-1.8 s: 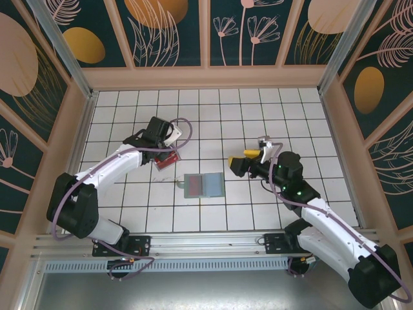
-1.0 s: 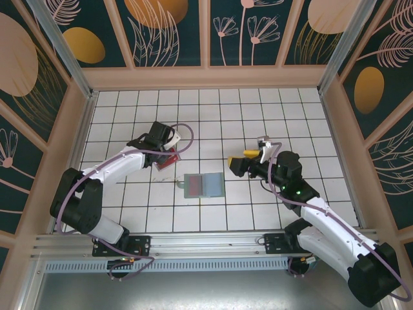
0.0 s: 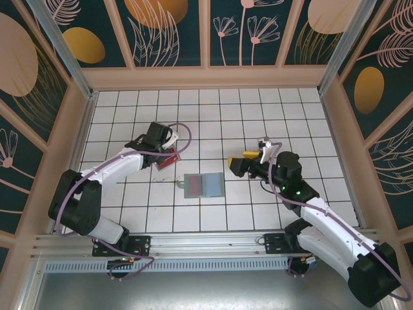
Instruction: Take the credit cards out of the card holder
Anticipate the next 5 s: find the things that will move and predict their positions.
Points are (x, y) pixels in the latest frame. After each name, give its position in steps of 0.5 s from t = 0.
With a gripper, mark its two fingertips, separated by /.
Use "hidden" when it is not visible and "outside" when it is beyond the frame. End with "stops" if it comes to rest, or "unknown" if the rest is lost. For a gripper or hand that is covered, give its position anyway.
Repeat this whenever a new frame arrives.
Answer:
robot's left gripper: (154, 141)/(163, 149) (147, 140)/(154, 145) (143, 126)/(156, 132) (160, 148)/(171, 147) (175, 170)/(183, 167) (187, 182)/(194, 179) (186, 186)/(194, 184) (190, 187)/(199, 184) (195, 185)/(205, 181) (206, 180)/(212, 179) (188, 177)/(190, 177)
robot's right gripper: (229, 158)/(243, 151) (229, 158)/(243, 151) (224, 161)/(237, 157) (219, 169)/(222, 169) (219, 181)/(223, 181) (219, 183)/(223, 183) (219, 183)/(222, 183) (219, 183)/(222, 183) (219, 183)/(222, 183) (219, 182)/(222, 183) (217, 176)/(220, 177)

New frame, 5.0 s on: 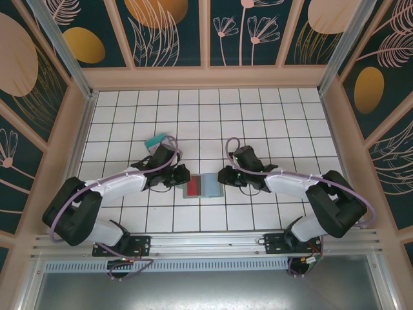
red card: (194, 185) (194, 185) (195, 185) (195, 185) (196, 185) (206, 184) (212, 171) (211, 163) (209, 160) (200, 158) (186, 156)
robot's left gripper: (188, 177)/(190, 176) (185, 185)/(186, 185) (186, 185)/(187, 185) (186, 185)/(188, 185) (187, 185)/(187, 185) (186, 185)/(187, 185) (190, 175)/(197, 172) (202, 160)/(205, 157) (204, 158)/(205, 157) (204, 155)/(204, 155) (192, 149)/(193, 149)
robot's right gripper: (217, 176)/(220, 177) (201, 182)/(204, 182) (199, 185)/(202, 185) (198, 185)/(200, 186) (201, 185)/(201, 186) (211, 184)/(211, 184) (220, 172)/(220, 172) (215, 163)/(215, 163) (216, 161)/(216, 161) (216, 160)/(217, 160) (215, 161)/(224, 162)

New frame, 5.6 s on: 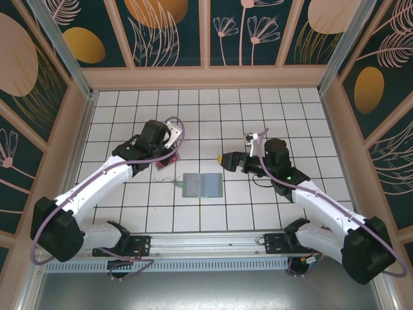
robot's left gripper: (169, 144)/(169, 145) (163, 153)/(164, 153) (166, 153)/(166, 153) (164, 154)/(166, 157) (159, 147)/(166, 156) (158, 126)/(172, 133) (170, 157)/(182, 157) (180, 175)/(190, 172) (184, 182)/(194, 180) (187, 186)/(197, 183) (192, 184)/(204, 182)
robot's right gripper: (218, 158)/(230, 155) (219, 158)/(232, 155) (220, 160)/(232, 157) (220, 160)/(233, 157) (220, 160)/(233, 157) (219, 170)/(227, 170) (222, 180)/(222, 180) (220, 185)/(221, 185) stops

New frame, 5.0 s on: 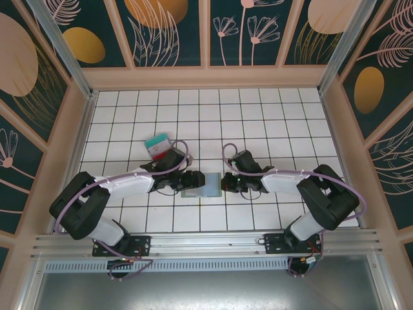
robot's left gripper: (193, 184)/(204, 182) (206, 181)/(213, 180) (189, 177)/(192, 176) (185, 183)/(188, 183) (184, 184)/(187, 183) (186, 185)/(188, 185) (187, 185)/(189, 185) stops
robot's right gripper: (220, 185)/(220, 185) (220, 185)/(220, 185) (218, 178)/(218, 178) (205, 173)/(205, 173) (201, 178)/(201, 178) (199, 181)/(199, 181) (199, 183)/(200, 184) stops

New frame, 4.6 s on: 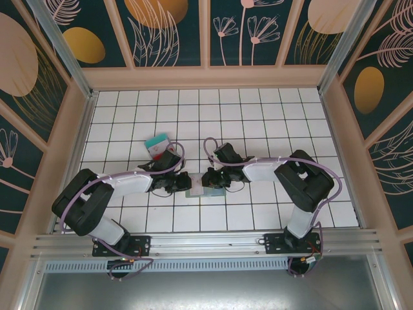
white floral card: (197, 185) (197, 185) (205, 184) (213, 182) (216, 170) (214, 160) (211, 158) (206, 155) (196, 152) (177, 150) hidden
robot's left gripper: (189, 185)/(191, 185) (190, 185)/(190, 185) (192, 184)/(192, 184) (192, 184)/(193, 184) (193, 175)/(198, 174) (201, 159)/(204, 156) (204, 157)/(207, 155) (207, 154)/(207, 153) (202, 149)/(202, 149) (174, 144)/(175, 144) (158, 150)/(158, 150)
robot's right gripper: (201, 184)/(203, 184) (202, 184)/(202, 184) (210, 182)/(210, 182) (217, 181)/(217, 181) (222, 172)/(222, 172) (220, 159)/(220, 159) (219, 157)/(219, 157) (218, 158)/(218, 158) (216, 158)/(223, 161) (219, 154)/(229, 155) (223, 158)/(233, 158)

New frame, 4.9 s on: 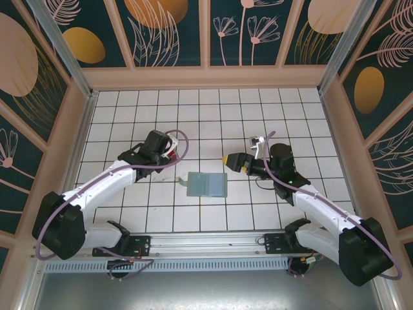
robot's left gripper: (158, 151)/(158, 151) (162, 147)/(162, 147) (163, 146)/(163, 146) (164, 145)/(164, 146) (159, 142)/(164, 149) (155, 121)/(169, 130) (167, 137)/(180, 137) (180, 171)/(189, 169) (187, 181)/(195, 179) (188, 184)/(196, 183) (190, 185)/(198, 184)
robot's right gripper: (223, 158)/(233, 158) (224, 161)/(234, 161) (224, 162)/(234, 162) (225, 163)/(234, 163) (225, 164)/(235, 164) (224, 165)/(234, 166) (227, 176)/(228, 176) (227, 186)/(227, 186) stops

